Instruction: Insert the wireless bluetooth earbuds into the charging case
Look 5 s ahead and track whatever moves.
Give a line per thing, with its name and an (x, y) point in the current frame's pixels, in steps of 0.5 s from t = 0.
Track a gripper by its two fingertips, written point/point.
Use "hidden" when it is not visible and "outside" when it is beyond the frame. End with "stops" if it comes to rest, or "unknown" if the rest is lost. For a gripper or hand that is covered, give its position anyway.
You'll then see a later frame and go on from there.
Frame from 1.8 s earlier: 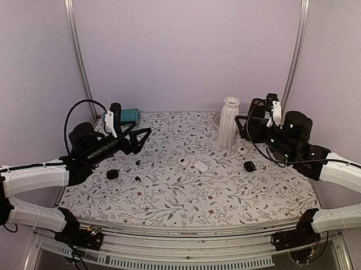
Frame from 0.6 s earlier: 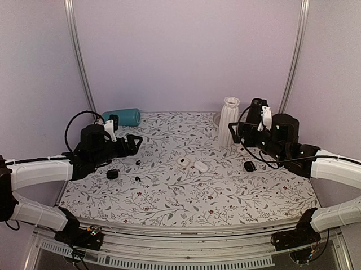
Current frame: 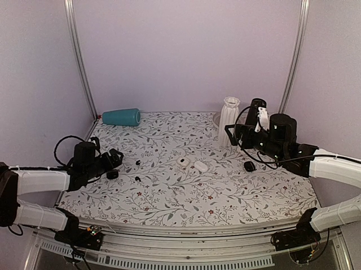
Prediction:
black earbud: (138, 163) (138, 163) (138, 163) (145, 169) (152, 176) (164, 180) (177, 183) stops
black earbud: (138, 179) (138, 179) (138, 179) (142, 182) (146, 186) (153, 189) (158, 192) stops
robot's left gripper: (108, 163)/(123, 154) (129, 153)/(142, 145) (140, 157)/(150, 150) (143, 164)/(151, 158) (151, 171)/(158, 163) (171, 176)/(178, 165) (171, 169)/(180, 161) (136, 162)/(150, 153) (106, 172)/(122, 162) (104, 175)/(122, 169) (107, 176)/(123, 172)
robot's right gripper: (226, 127)/(245, 128) (226, 126)/(245, 126) (232, 124)/(250, 125) (232, 126)/(249, 126) (234, 131)/(252, 130) (239, 135)/(256, 133) (241, 135)/(258, 133) (232, 138)/(249, 136) (227, 136)/(244, 133) (228, 134)/(245, 132) (230, 133)/(247, 130)

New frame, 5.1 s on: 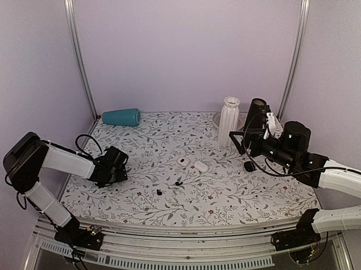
black charging case: hidden hidden (146, 145) (162, 138) (174, 137) (180, 138) (182, 139) (184, 135) (184, 134) (184, 136) (183, 138)
robot's left gripper: (108, 176)/(122, 173) (112, 174)/(123, 172) (133, 149)/(144, 150) (161, 134)/(170, 142) (175, 131)/(184, 143) (181, 132)/(190, 145) (179, 130)/(192, 148) (177, 128)/(189, 148) (174, 129)/(177, 142) (183, 138)/(181, 145) (183, 139)/(182, 143)
robot's right gripper: (231, 133)/(248, 131) (232, 133)/(248, 130) (223, 140)/(238, 138) (202, 130)/(212, 131) (184, 132)/(190, 134) (182, 139)/(185, 140) (184, 141)/(186, 142) (187, 136)/(189, 135) stops

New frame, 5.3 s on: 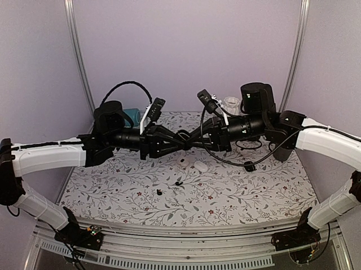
black charging case: (183, 140) (184, 142) (184, 143) (184, 143) (183, 142) (182, 139) (166, 130) (144, 115) (133, 113) stops
robot's left gripper: (184, 142)/(183, 146) (184, 144)/(182, 148) (184, 146)/(183, 151) (184, 147)/(183, 151) (183, 147)/(182, 151) (181, 145)/(180, 148) (174, 140)/(173, 144) (144, 120)/(146, 123) (131, 117)/(134, 119) stops
robot's right gripper: (188, 142)/(188, 139) (189, 143)/(190, 140) (189, 145)/(189, 141) (188, 146)/(188, 143) (186, 146)/(188, 138) (190, 133)/(195, 126) (192, 125)/(198, 120) (186, 140)/(197, 138) (176, 175)/(186, 171) (172, 183)/(181, 178) (172, 185)/(182, 180)

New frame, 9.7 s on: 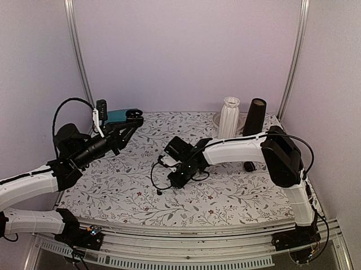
black charging case: (134, 118) (138, 119) (143, 121) (149, 122) (156, 123) (160, 118) (162, 118) (163, 118) (164, 121) (164, 122) (166, 124)
black earbud: hidden hidden hidden (180, 118) (177, 113) (170, 110) hidden hidden hidden hidden hidden
robot's left gripper: (134, 122)/(137, 124) (136, 123)/(139, 125) (141, 125)/(143, 127) (148, 127)/(150, 130) (156, 127)/(158, 131) (161, 123)/(163, 127) (164, 121)/(166, 125) (166, 122)/(168, 127) (166, 125)/(169, 130) (166, 127)/(169, 132) (169, 130)/(170, 135)
robot's right gripper: (173, 185)/(175, 183) (178, 177)/(181, 175) (176, 152)/(179, 151) (178, 121)/(181, 121) (174, 109)/(176, 108) (167, 102)/(169, 101) (159, 109)/(160, 108) (161, 109)/(163, 107) (158, 114)/(161, 113) stops

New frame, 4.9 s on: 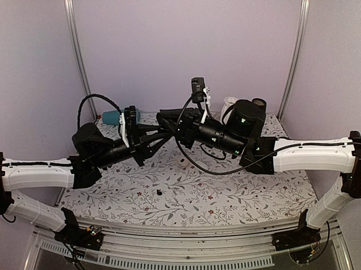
black charging case: (166, 124) (166, 123) (167, 124) (167, 123) (166, 121) (165, 118) (164, 114) (155, 107) (161, 112) (160, 105) (161, 103)
robot's left gripper: (168, 130)/(170, 135) (168, 129)/(170, 134) (169, 131)/(170, 136) (168, 129)/(170, 134) (168, 128)/(169, 133) (167, 127)/(169, 131) (164, 121)/(166, 125) (155, 113)/(158, 117) (161, 117)/(165, 121) (161, 109)/(167, 113) (162, 108)/(168, 111)
robot's right gripper: (158, 115)/(160, 114) (160, 115)/(162, 113) (159, 115)/(161, 113) (159, 116)/(161, 114) (159, 115)/(160, 114) (157, 115)/(159, 113) (151, 125)/(152, 124) (156, 124)/(158, 123) (162, 93)/(164, 92) (164, 93)/(166, 93) (164, 94)/(166, 95)

